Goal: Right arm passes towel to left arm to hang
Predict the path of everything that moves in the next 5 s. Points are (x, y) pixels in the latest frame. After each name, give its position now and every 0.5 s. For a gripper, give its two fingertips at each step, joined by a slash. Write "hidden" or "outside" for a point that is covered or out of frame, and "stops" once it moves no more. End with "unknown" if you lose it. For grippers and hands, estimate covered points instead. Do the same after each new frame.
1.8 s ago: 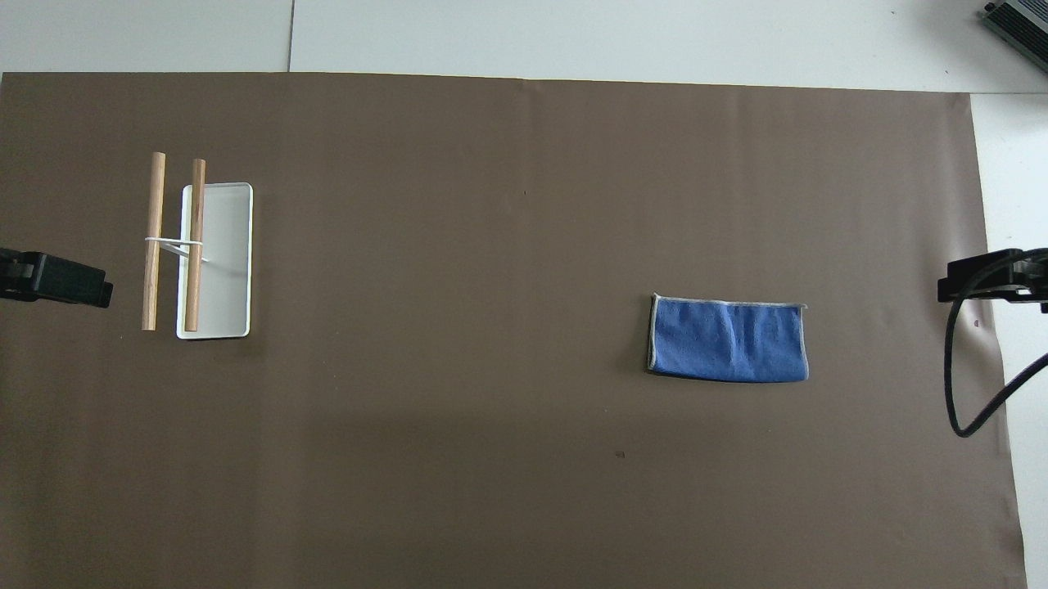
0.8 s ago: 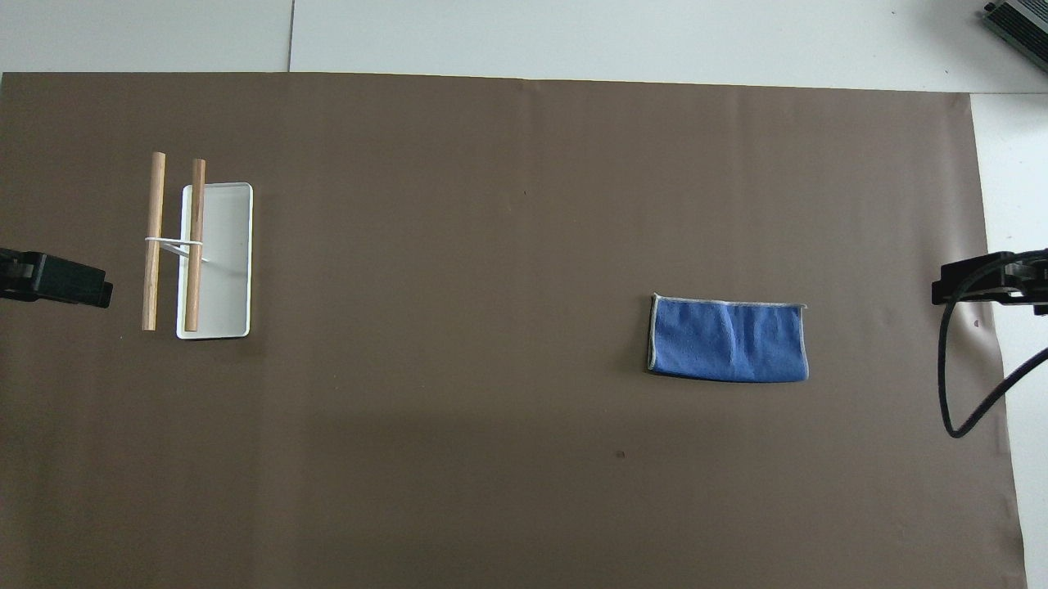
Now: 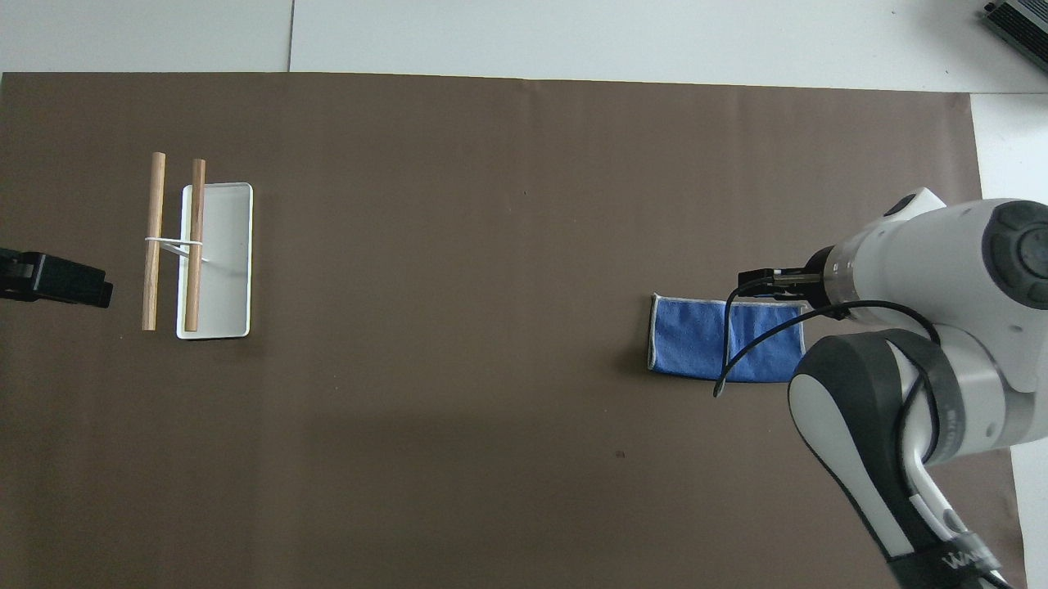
blue towel: (727, 339) (727, 339) (727, 339) (725, 338) (716, 331) (680, 301) (618, 273) (552, 247) (474, 252) (462, 251) (454, 250)
robot's left gripper: (99, 293)/outside (99, 293)/outside (99, 293)/outside (99, 293)/outside (99, 293)/outside (99, 293)/outside (99, 293)/outside (99, 299)/outside (160, 285)/(67, 288) (299, 275)/(231, 319) (396, 239)/(367, 316)
robot's right gripper: (817, 288)/(748, 287) (770, 313)/(711, 312) (751, 317)/(695, 315) (741, 320)/(692, 319) (713, 313)/(708, 313) (681, 278)/(679, 278) (633, 247)/(631, 246) (576, 222)/(575, 220) (497, 229)/(496, 226) (479, 228)/(479, 225) (479, 226)/(479, 223)

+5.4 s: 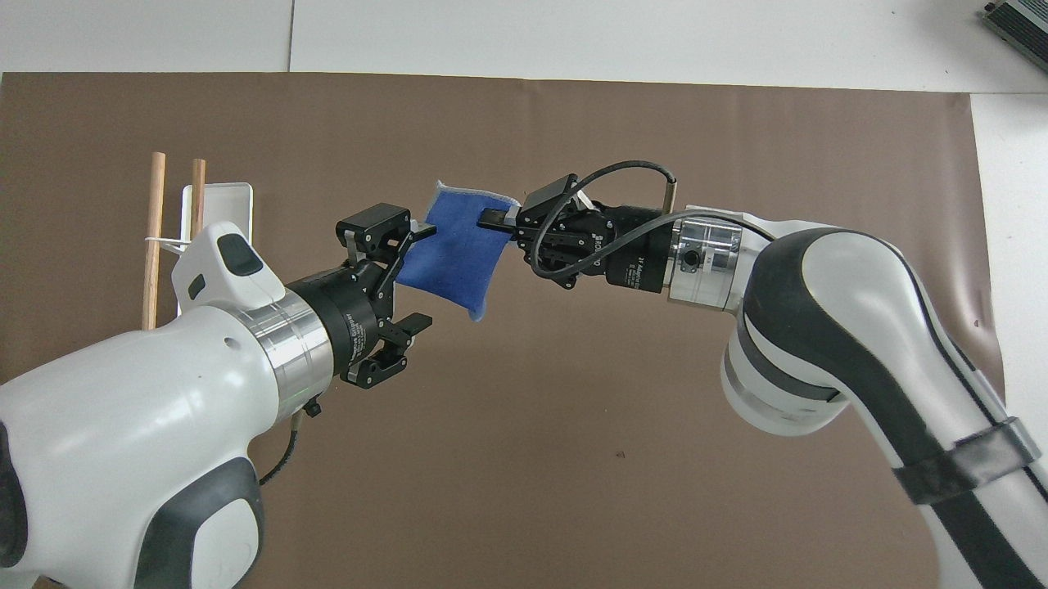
blue towel: (454, 250) (454, 249) (455, 242) (407, 231) (329, 215) (236, 200) (178, 206) (155, 212) (155, 214) (172, 214) (187, 214)
robot's left gripper: (425, 229)/(422, 313) (423, 215)/(431, 262) (412, 226)/(413, 228) (371, 201)/(372, 203) (297, 171)/(297, 172) (179, 161)/(179, 163) (96, 178)/(97, 179) (56, 203)/(57, 204) (47, 211)/(57, 222) (11, 186)/(64, 243) (30, 169)/(77, 234)
robot's right gripper: (480, 224)/(480, 221) (481, 224)/(480, 221) (482, 222)/(481, 219) (503, 229)/(494, 199) (601, 242)/(549, 214) (714, 224)/(648, 212) (851, 223)/(772, 210) (987, 257)/(895, 241) (1040, 286)/(946, 266) (1029, 303)/(937, 284) (1022, 311)/(930, 292)

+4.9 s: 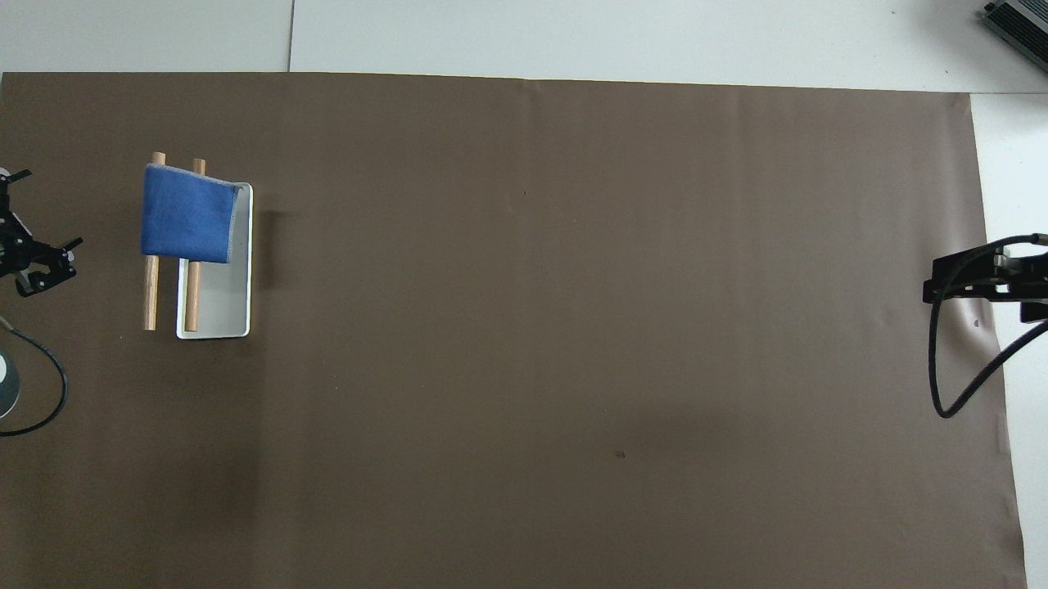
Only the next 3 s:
robot's left gripper: (20, 174)/(69, 236) (104, 167)/(125, 240) (215, 182)/(181, 245) (199, 188)/(117, 203) (136, 225)/(37, 214) (133, 281)/(36, 266) (127, 279)/(29, 266)
robot's right gripper: (1022, 311)/(931, 292) (1022, 310)/(930, 292) (1046, 287)/(951, 272) stops

